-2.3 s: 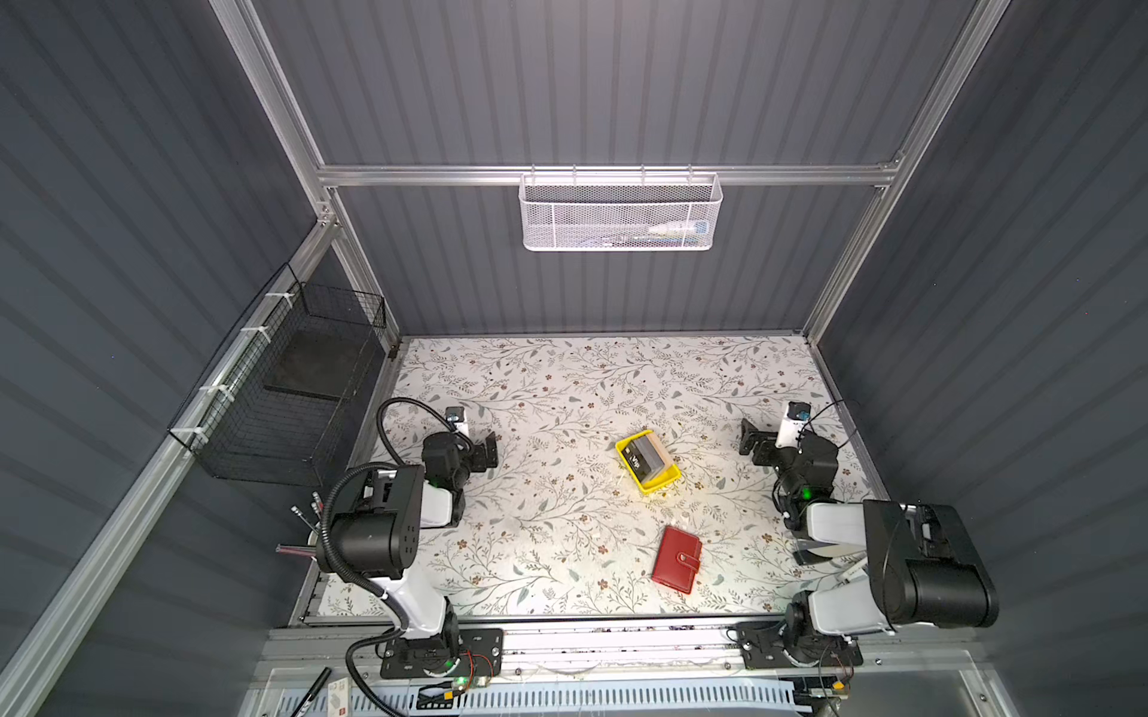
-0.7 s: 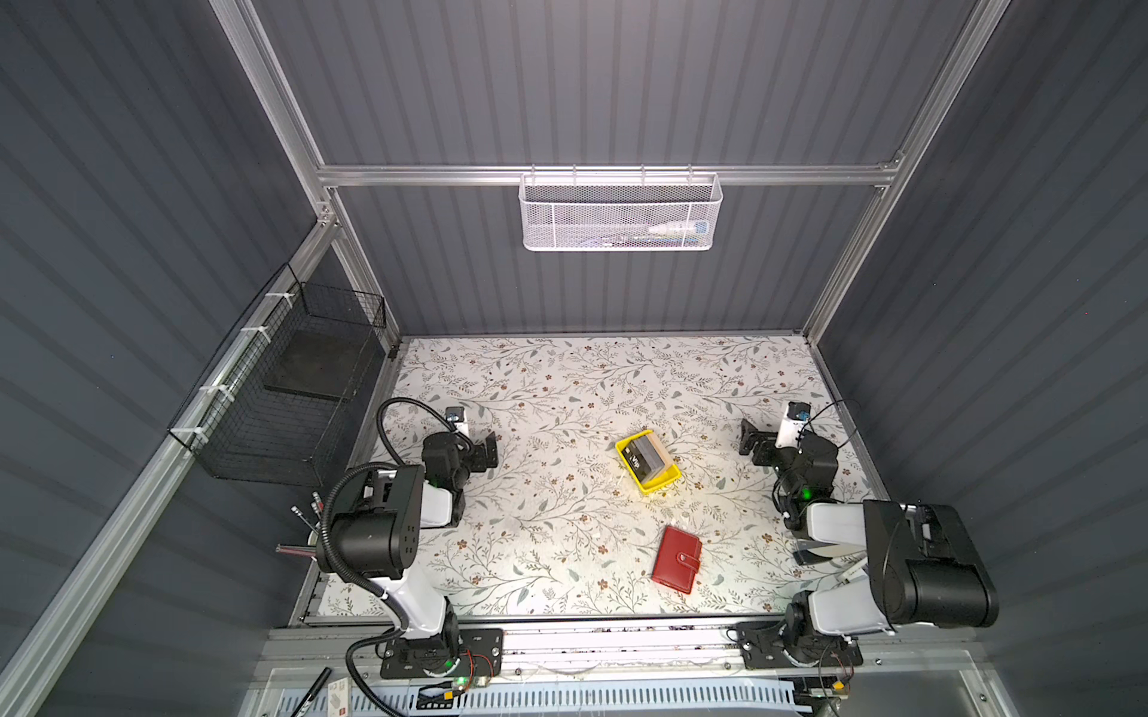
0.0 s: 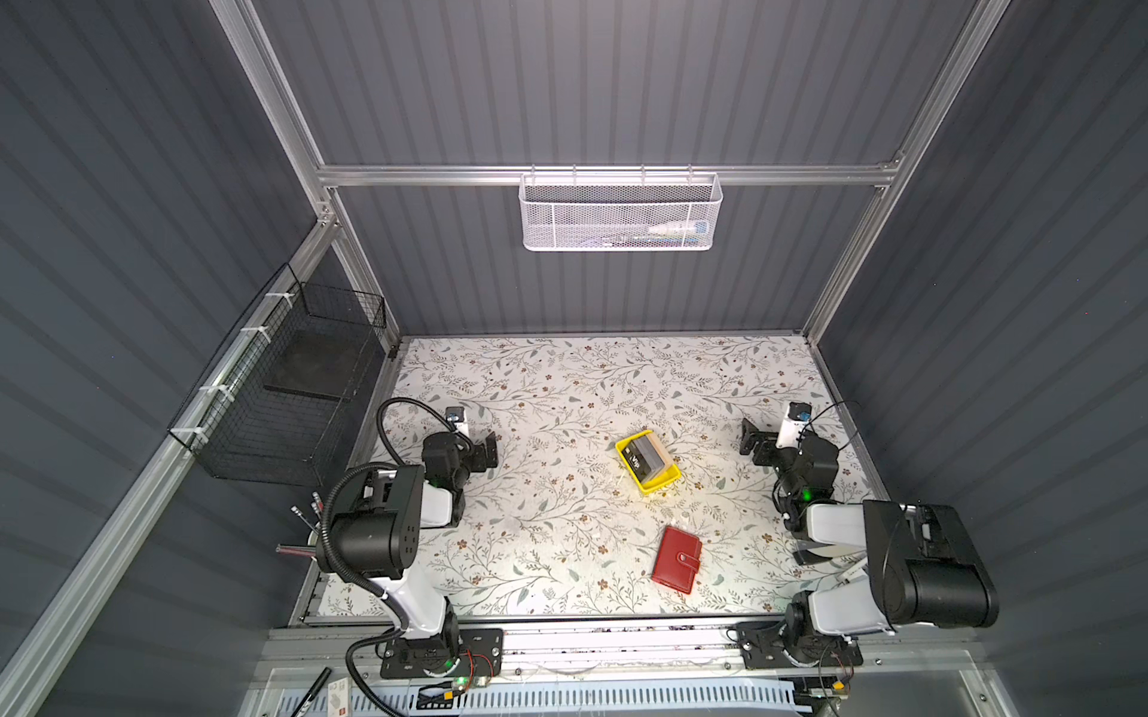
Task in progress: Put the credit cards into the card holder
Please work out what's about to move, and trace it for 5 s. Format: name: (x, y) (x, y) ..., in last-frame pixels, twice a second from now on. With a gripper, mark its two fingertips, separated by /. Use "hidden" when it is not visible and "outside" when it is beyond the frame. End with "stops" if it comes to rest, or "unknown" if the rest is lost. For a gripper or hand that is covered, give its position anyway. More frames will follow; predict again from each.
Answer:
robot's left gripper: (453, 434)/(493, 434) (456, 434)/(496, 435) (473, 415)/(515, 417) (514, 433)/(553, 430) (543, 457)/(580, 452) (556, 471)/(591, 463) (566, 471)/(596, 464) (579, 476)/(605, 468) (585, 468)/(611, 460) (581, 468)/(607, 460) (572, 459)/(603, 450)
robot's right gripper: (743, 422)/(784, 424) (746, 423)/(788, 426) (762, 401)/(805, 410) (726, 426)/(764, 437) (682, 467)/(718, 474) (664, 490)/(689, 495) (657, 494)/(673, 499) (654, 498)/(666, 501) (653, 492)/(666, 493) (660, 504)/(674, 504) (651, 486)/(665, 485)

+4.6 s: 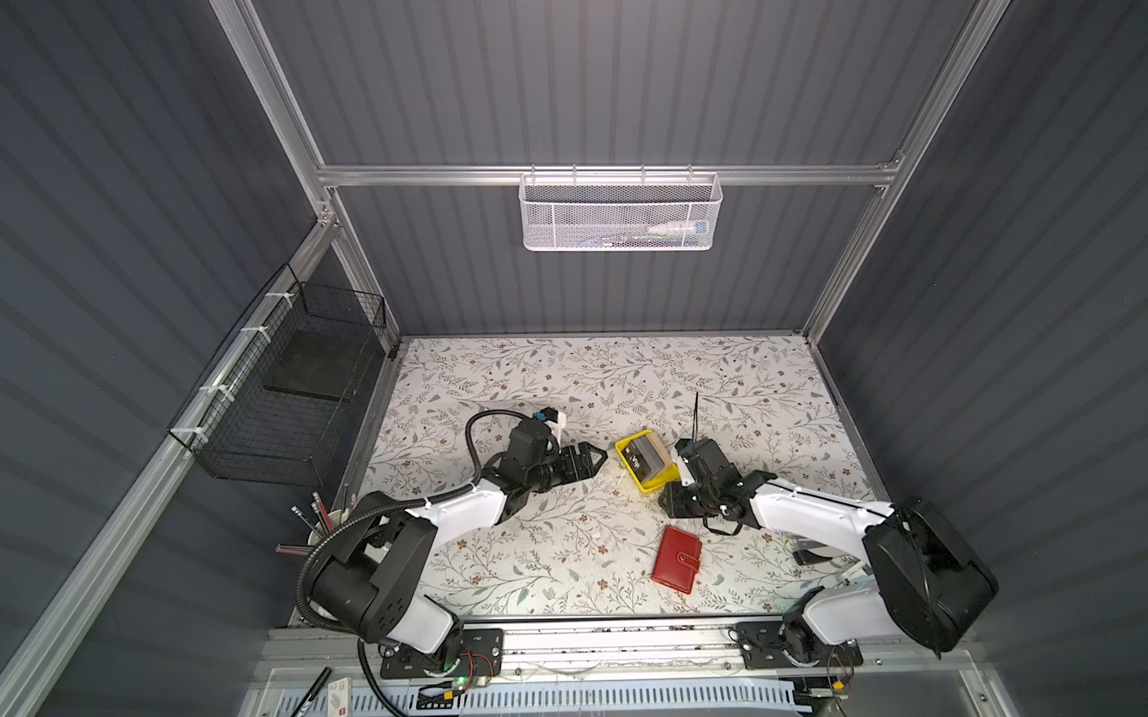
red card holder: (676, 559) (676, 559) (676, 559) (676, 559) (676, 559) (673, 556) (651, 540) (639, 531) stops
robot's left gripper: (579, 464)/(606, 456) (571, 459)/(602, 451) (570, 464)/(601, 456) (575, 481)/(604, 475) (583, 480)/(609, 474) (582, 481)/(608, 475) (572, 484)/(600, 479) (567, 503)/(594, 497) (572, 527)/(598, 522) (580, 541)/(606, 537) (582, 544)/(607, 540)
robot's right gripper: (659, 502)/(673, 502) (651, 482)/(665, 481) (653, 480)/(668, 479) (669, 541)/(688, 543) (682, 569)/(705, 575) (677, 568)/(698, 572) (655, 550)/(674, 552) (640, 534)/(659, 534) (653, 550)/(670, 552) (647, 542)/(660, 544) (646, 528)/(659, 530)

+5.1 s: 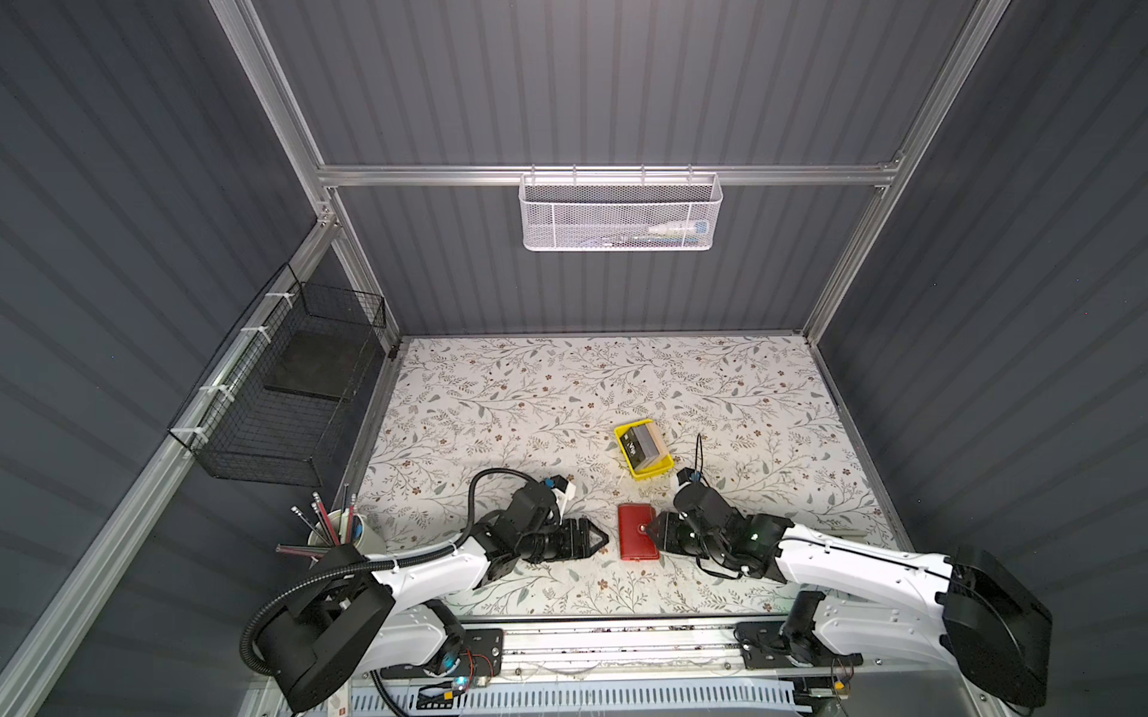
robot's left gripper: (582, 544)/(607, 540) (587, 544)/(613, 541) (598, 535)/(619, 532) (605, 532)/(623, 528) (611, 529)/(628, 524) (607, 532)/(624, 528) (612, 532)/(627, 527) (615, 530)/(629, 526) (620, 526)/(632, 522) stops

